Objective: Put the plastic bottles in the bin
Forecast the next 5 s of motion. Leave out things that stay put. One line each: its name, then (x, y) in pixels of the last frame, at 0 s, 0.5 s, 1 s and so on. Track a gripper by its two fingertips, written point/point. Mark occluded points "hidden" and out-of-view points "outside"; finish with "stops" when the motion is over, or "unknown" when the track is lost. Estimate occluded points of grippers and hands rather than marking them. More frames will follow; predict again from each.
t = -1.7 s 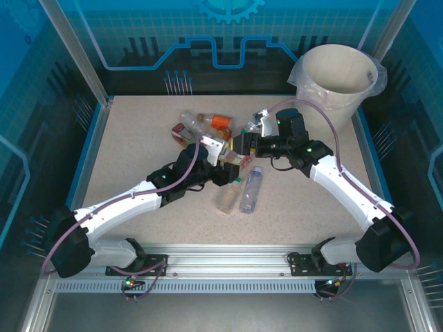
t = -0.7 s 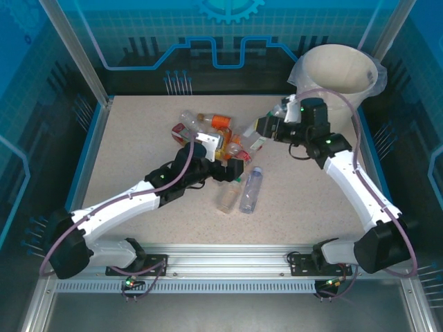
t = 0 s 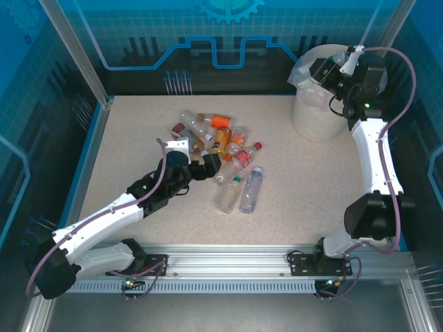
clear bottle with green neck band: (320, 74) (333, 71) (341, 68) hidden hidden hidden hidden hidden hidden hidden hidden
bluish clear bottle: (251, 190) (251, 190) (251, 190) (251, 190) (251, 190) (251, 190) (251, 190) (251, 190) (256, 191) (261, 191) (270, 177)
robot's left gripper: (194, 159)/(216, 156) (188, 164)/(210, 159) (187, 166)/(209, 159) (187, 167)/(209, 160) (187, 167)/(209, 160) (187, 168)/(208, 160) (183, 171)/(203, 159) (183, 174)/(203, 163) (183, 176)/(203, 164) (183, 176)/(203, 164) (191, 175)/(210, 164)
robot's right gripper: (313, 64)/(323, 71) (337, 58)/(343, 70) (350, 58)/(349, 78) (355, 54)/(351, 80) (351, 54)/(351, 80) (327, 50)/(341, 72) (267, 117)/(290, 124) (253, 169)/(276, 174) (251, 184)/(269, 190) (254, 193)/(268, 195) (262, 178)/(273, 178)

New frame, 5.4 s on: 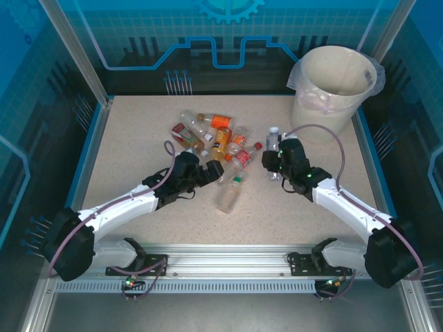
bluish clear bottle: (274, 155) (300, 93) (324, 61) (331, 55) (327, 64) (325, 71) (323, 77) stops
robot's left gripper: (199, 178)/(219, 169) (199, 179)/(219, 169) (198, 179)/(217, 169) (194, 184)/(211, 172) (188, 183)/(205, 169) (186, 183)/(203, 170) (182, 178)/(199, 163) (179, 161)/(200, 148) (180, 149)/(201, 139) (180, 152)/(199, 144) (183, 151)/(196, 146)
robot's right gripper: (267, 155)/(277, 156) (292, 93)/(302, 94) (320, 54)/(330, 59) (326, 50)/(335, 59) (322, 49)/(334, 69) (323, 48)/(337, 69) (315, 64)/(337, 79) (274, 119)/(295, 122) (268, 143)/(285, 145) (267, 147)/(285, 150) (268, 149)/(285, 152)

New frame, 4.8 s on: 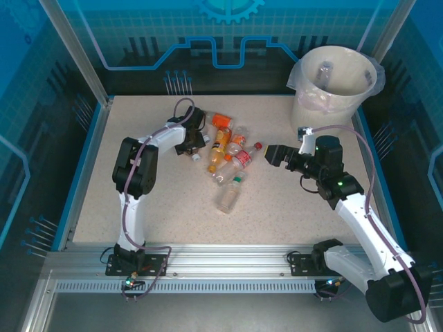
tea bottle with red and gold label: (185, 140) (197, 146) (210, 151) (228, 152) (240, 151) (245, 152) (248, 154) (268, 138) (291, 118) (316, 83) (336, 50)
orange-label bottle with gold cap: (217, 120) (226, 117) (234, 115) (241, 116) (245, 118) (245, 122) (246, 123) (250, 121) (255, 120) (259, 119) (262, 120)
robot's left gripper: (183, 150)/(197, 145) (181, 161)/(195, 157) (201, 157)/(215, 158) (225, 163)/(238, 171) (233, 156)/(246, 165) (232, 157)/(245, 165) (240, 160)/(252, 170) (224, 152)/(246, 165) (193, 148)/(217, 150) (189, 152)/(213, 152) (187, 152)/(211, 151)
robot's right gripper: (266, 149)/(284, 152) (270, 148)/(289, 152) (271, 147)/(290, 153) (249, 145)/(264, 146) (245, 141)/(258, 139) (240, 142)/(253, 142) (238, 143)/(248, 143) (256, 136)/(269, 137) (287, 113)/(305, 113) (303, 71)/(323, 70) (337, 32)/(357, 36)

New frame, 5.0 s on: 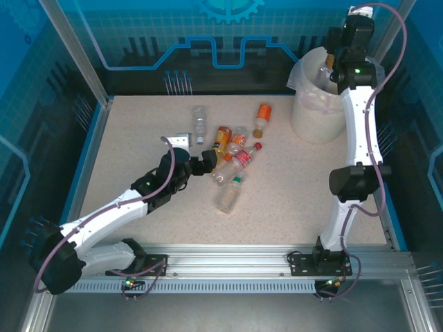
tea bottle with red and gold label: (336, 50) (339, 61) (342, 72) (345, 73) (335, 83) (330, 87) stops
robot's left gripper: (187, 152)/(211, 151) (188, 156)/(212, 154) (192, 158)/(216, 157) (197, 156)/(220, 155) (197, 157)/(220, 155) (192, 160)/(215, 157) (183, 163)/(206, 155) (180, 164)/(203, 156) (175, 167)/(199, 159) (174, 169)/(197, 161) (178, 168)/(200, 161)
robot's right gripper: (337, 32)/(357, 36) (326, 54)/(343, 58) (345, 66)/(362, 70) (351, 65)/(374, 71) (350, 56)/(377, 65) (319, 65)/(348, 70) (262, 101)/(288, 101) (249, 116)/(271, 121) (249, 110)/(267, 117) (255, 119)/(268, 125) (257, 123)/(268, 127)

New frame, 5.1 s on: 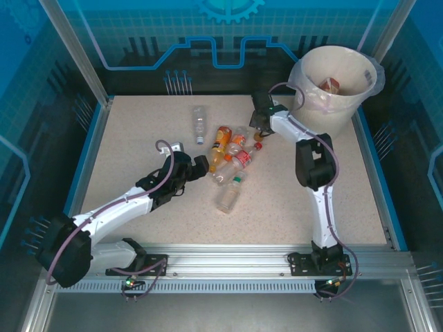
orange-label bottle with gold cap: (260, 120) (258, 109) (296, 83) (334, 57) (331, 68) (328, 78) (327, 84) stops
robot's left gripper: (179, 167)/(202, 160) (185, 166)/(207, 160) (188, 165)/(209, 159) (188, 164)/(209, 157) (186, 166)/(207, 160) (185, 166)/(206, 159) (183, 172)/(203, 163) (186, 175)/(206, 166) (206, 197)/(229, 199) (216, 198)/(236, 207) (220, 200)/(232, 206)
robot's right gripper: (256, 123)/(267, 126) (251, 110)/(264, 111) (285, 82)/(298, 85) (327, 56)/(338, 63) (333, 61)/(344, 69) (324, 65)/(343, 78) (322, 62)/(346, 75) (297, 79)/(322, 87) (291, 115)/(316, 122) (291, 116)/(316, 123) (290, 119)/(314, 125)

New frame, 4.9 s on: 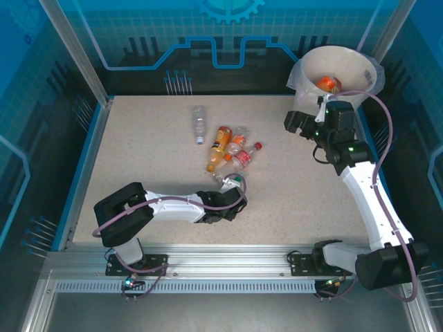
clear bottle with green neck band: (231, 194) (230, 176) (229, 159) (235, 151) (239, 145) (242, 142) (245, 139) (267, 118) (309, 78) (332, 62) (333, 62)
robot's left gripper: (220, 200)/(232, 206) (224, 194)/(237, 199) (221, 170)/(233, 173) (225, 158)/(238, 164) (227, 153)/(240, 159) (227, 153)/(239, 158) (226, 152)/(241, 159) (218, 146)/(241, 155) (196, 153)/(220, 158) (188, 158)/(212, 160) (185, 159)/(209, 160)
robot's right gripper: (291, 117)/(315, 124) (284, 119)/(307, 124) (271, 121)/(289, 129) (244, 127)/(258, 134) (231, 137)/(243, 142) (231, 143)/(240, 147) (232, 142)/(240, 145) (259, 120)/(268, 124) (309, 68)/(317, 75) (329, 56)/(335, 66) (322, 60)/(329, 70)

